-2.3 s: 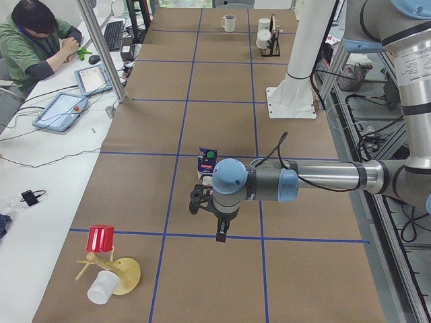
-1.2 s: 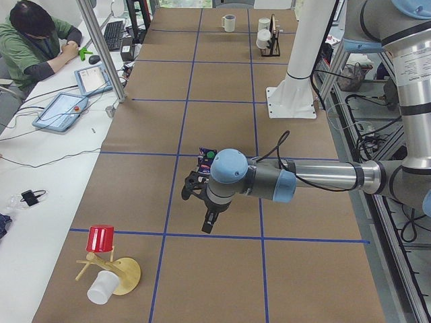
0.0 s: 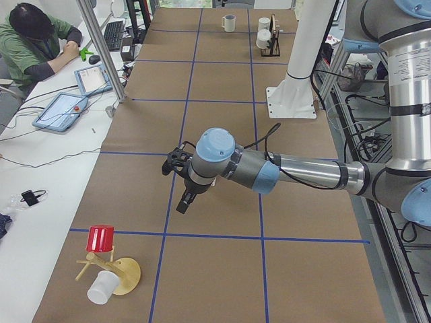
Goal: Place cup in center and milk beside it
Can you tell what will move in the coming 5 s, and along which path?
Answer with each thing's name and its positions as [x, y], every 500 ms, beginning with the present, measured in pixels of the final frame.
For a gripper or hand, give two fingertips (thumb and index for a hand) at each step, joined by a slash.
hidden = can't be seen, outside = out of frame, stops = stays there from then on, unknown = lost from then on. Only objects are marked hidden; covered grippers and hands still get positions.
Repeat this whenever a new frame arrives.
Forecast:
white mug: [229, 24] [229, 24] [229, 24] [221, 27] [207, 33] [199, 44] [204, 69] [210, 87] [218, 94] stops
robot's right gripper: [229, 13]/[226, 8] [231, 19]/[228, 13] [230, 23]/[227, 19] [225, 23]/[224, 22] [210, 23]/[210, 23] [196, 40]/[195, 39] [200, 66]/[200, 66] [214, 82]/[214, 82] [221, 88]/[221, 88] [217, 88]/[218, 84] [197, 69]/[199, 61]

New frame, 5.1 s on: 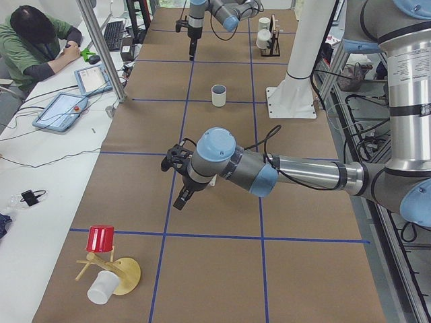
blue and white milk carton: [207, 167] [207, 167] [207, 167] [207, 167] [207, 167] [207, 167] [206, 154] [205, 137] [206, 117] [215, 97] [218, 98]
hand on the left: [72, 44]/[78, 48] [72, 44]/[78, 48] [70, 42]/[76, 44] [66, 39]/[71, 40] [60, 36]/[64, 34] [51, 27]/[54, 22] [48, 25]/[51, 19] [46, 26]/[51, 20] [43, 27]/[49, 21] [37, 27]/[41, 22] [31, 18]/[29, 9]
hand on the right: [63, 51]/[60, 57] [63, 51]/[60, 57] [63, 52]/[61, 60] [63, 55]/[61, 62] [61, 57]/[60, 64] stops
robot's left gripper: [179, 206]/[193, 185] [182, 175]/[194, 156] [194, 158]/[201, 139] [202, 163]/[208, 146] [207, 163]/[211, 146] [206, 165]/[209, 153] [205, 162]/[208, 154] [203, 141]/[205, 133] [208, 104]/[208, 98] [214, 92]/[215, 87] [218, 93]/[218, 88]
robot's right gripper: [194, 64]/[195, 57] [186, 37]/[185, 30] [199, 17]/[196, 11] [215, 12]/[213, 5] stops

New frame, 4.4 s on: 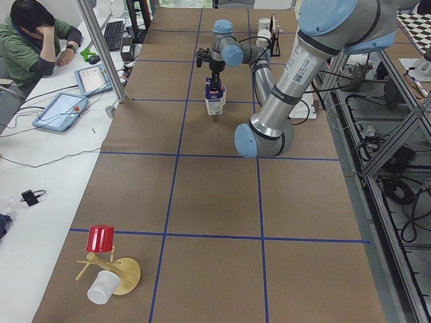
hand on the left: [38, 29]/[44, 25] [32, 19]/[31, 10] [30, 19]/[28, 9] [28, 19]/[26, 9] [26, 19]/[24, 9] [27, 20]/[25, 9] [27, 20]/[25, 9] [28, 19]/[26, 9] [28, 19]/[27, 9] [27, 19]/[26, 10] [22, 22]/[20, 14]
robot's left gripper: [213, 92]/[213, 87] [217, 93]/[217, 88] [217, 93]/[218, 84] [206, 90]/[210, 79] [185, 115]/[195, 104] [164, 184]/[180, 167] [190, 237]/[200, 212] [207, 245]/[212, 219] stops

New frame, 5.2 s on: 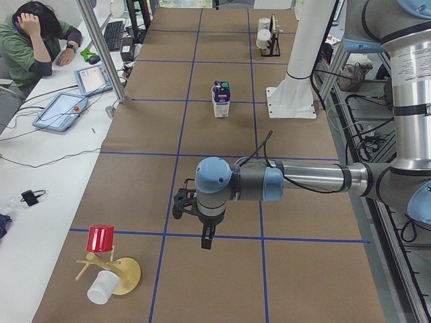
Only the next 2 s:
hand on the left: [20, 24]/[17, 16] [24, 24]/[23, 17] [27, 25]/[28, 19] [29, 27]/[31, 21] [31, 28]/[34, 24]

